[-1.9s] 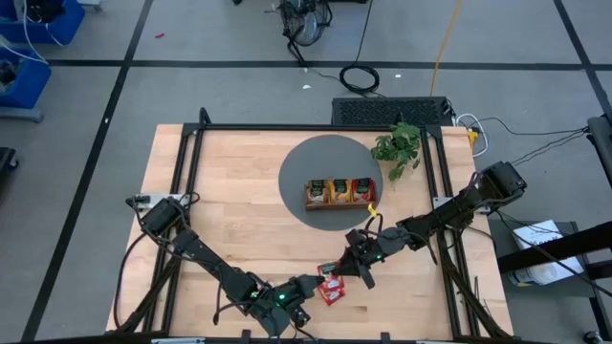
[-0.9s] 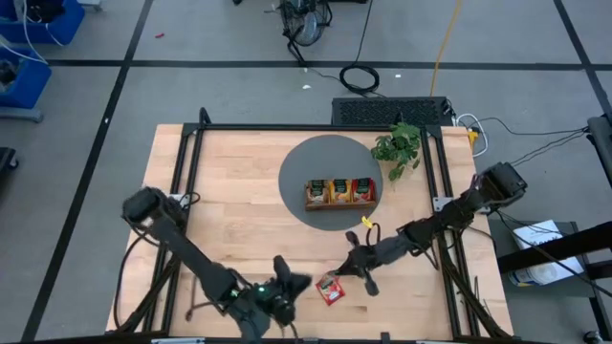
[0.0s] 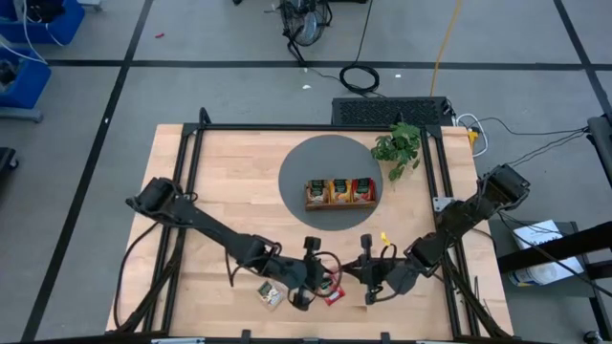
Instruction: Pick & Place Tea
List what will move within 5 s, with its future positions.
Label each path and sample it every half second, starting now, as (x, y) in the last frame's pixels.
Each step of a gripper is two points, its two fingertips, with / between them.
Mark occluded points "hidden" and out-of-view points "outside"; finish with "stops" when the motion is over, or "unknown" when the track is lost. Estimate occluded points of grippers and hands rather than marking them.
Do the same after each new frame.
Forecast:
red tea packet: (334, 270) (335, 269) (335, 272) (334, 274) (334, 272) (335, 268) (338, 264) (359, 220) (360, 205) (361, 193) (361, 191)
robot's left gripper: (334, 273)/(333, 278) (336, 259)/(334, 275) (335, 268)/(335, 269) (334, 267)/(334, 267) (335, 266)/(335, 266) (335, 266)/(335, 266) (324, 266)/(322, 274) (283, 300)/(283, 301) (282, 293)/(281, 293) stops
robot's right gripper: (339, 268)/(339, 268) (339, 269)/(339, 269) (338, 266)/(338, 266) (339, 275)/(338, 271) (341, 276)/(340, 265) (338, 267)/(338, 264) (343, 264)/(343, 264) (363, 220)/(363, 220) (368, 191)/(368, 191) stops

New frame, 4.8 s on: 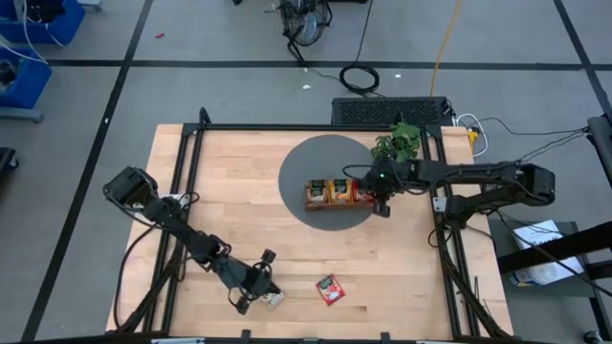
beige tea packet: (271, 294) (271, 294) (271, 294) (271, 294) (271, 294) (271, 294) (271, 295) (281, 288) (286, 284) stops
robot's left gripper: (282, 293)/(281, 294) (282, 292)/(281, 295) (285, 293)/(284, 297) (277, 300)/(276, 304) (266, 302)/(265, 305) (261, 298)/(261, 301) (259, 298)/(259, 301) (272, 278)/(273, 280) (274, 278)/(274, 280) (276, 282)/(276, 285) (271, 275)/(272, 282)
robot's right gripper: (366, 192)/(366, 192) (363, 193)/(364, 187) (354, 200)/(354, 192) (342, 246)/(341, 244) (318, 274)/(318, 274) (306, 289)/(306, 289) (289, 296)/(289, 296) (288, 292)/(288, 292) (289, 291)/(289, 291) (294, 286)/(294, 286) (294, 286)/(294, 286)

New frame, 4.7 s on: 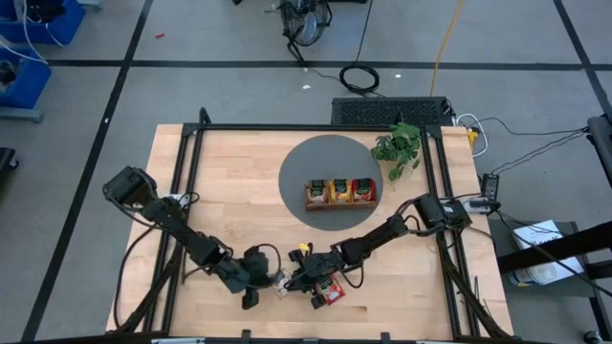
beige tea packet: (284, 284) (290, 284) (287, 284) (285, 284) (284, 283) (282, 283) (283, 282) (284, 281) (287, 278) (290, 275) (293, 274)
robot's left gripper: (273, 284)/(273, 287) (271, 272)/(272, 285) (274, 263)/(279, 278) (277, 274)/(281, 286) (275, 275)/(278, 285) (260, 273)/(265, 281) (271, 282)/(274, 290) (275, 280)/(277, 284) (278, 282)/(278, 282) (285, 275)/(285, 275) (288, 274)/(288, 274)
robot's right gripper: (298, 283)/(298, 283) (295, 292)/(295, 292) (294, 288)/(294, 288) (295, 286)/(295, 286) (295, 286)/(295, 286) (296, 284)/(296, 284) (296, 281)/(296, 281) (296, 283)/(296, 283) (297, 291)/(297, 291) (310, 283)/(310, 283) (325, 265)/(325, 265)

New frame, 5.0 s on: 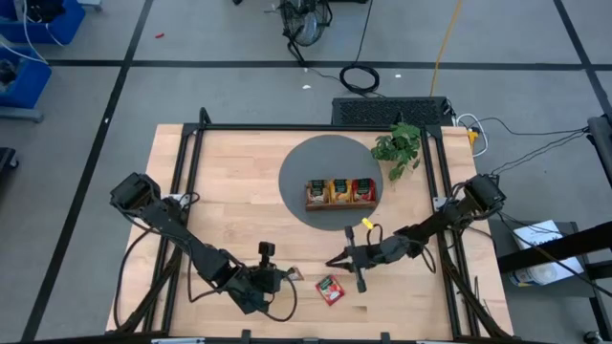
beige tea packet: (293, 274) (295, 275) (298, 274) (300, 270) (300, 269) (300, 269) (300, 268) (304, 269) (309, 258) (308, 245) (311, 224)
robot's left gripper: (288, 274)/(288, 274) (293, 273)/(293, 274) (294, 273)/(294, 274) (296, 269)/(296, 269) (297, 267)/(296, 268) (298, 265)/(298, 266) (297, 264)/(297, 267) (293, 266)/(291, 282) (293, 263)/(291, 280) (293, 261)/(292, 278) (294, 259)/(293, 275)
robot's right gripper: (325, 265)/(325, 265) (326, 267)/(325, 265) (324, 265)/(323, 263) (309, 263)/(308, 253) (302, 267)/(301, 256) (301, 263)/(301, 259) (303, 263)/(303, 263) (308, 266)/(308, 266) (314, 253)/(314, 253) (314, 252)/(314, 252) (316, 216)/(316, 216)

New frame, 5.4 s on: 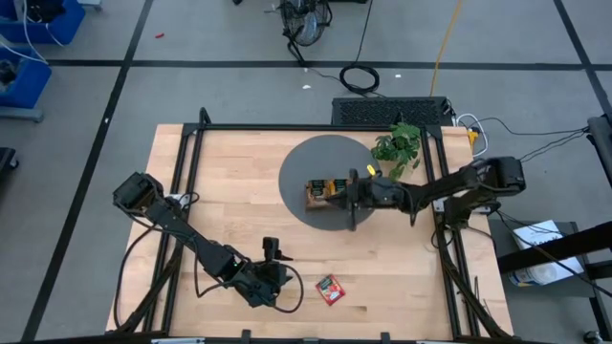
robot's left gripper: (295, 259)/(294, 276) (296, 258)/(295, 275) (297, 254)/(297, 270) (297, 254)/(297, 270) (297, 254)/(297, 270) (297, 254)/(297, 270) (297, 255)/(296, 272) (296, 255)/(296, 271) (293, 227)/(297, 239) (291, 225)/(292, 225) (293, 214)/(294, 215)
robot's right gripper: (324, 199)/(324, 199) (325, 194)/(325, 194) (322, 192)/(322, 192) (320, 191)/(320, 191) (319, 195)/(319, 195) (318, 197)/(318, 196) (315, 197)/(317, 190) (331, 192)/(332, 186) (366, 201)/(366, 201) (368, 214)/(368, 214) (375, 206)/(375, 206)

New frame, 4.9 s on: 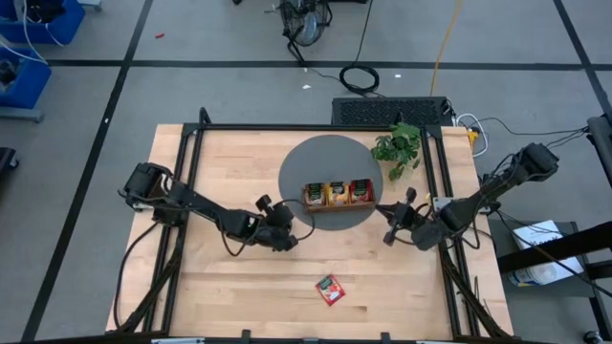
robot's right gripper: (375, 206)/(375, 206) (386, 197)/(386, 197) (383, 202)/(383, 202) (379, 200)/(379, 200) (373, 201)/(373, 201) (370, 205)/(370, 205) (369, 208)/(369, 208) (369, 208)/(369, 208) (368, 207)/(368, 207) (369, 206)/(369, 206) (373, 206)/(373, 206)

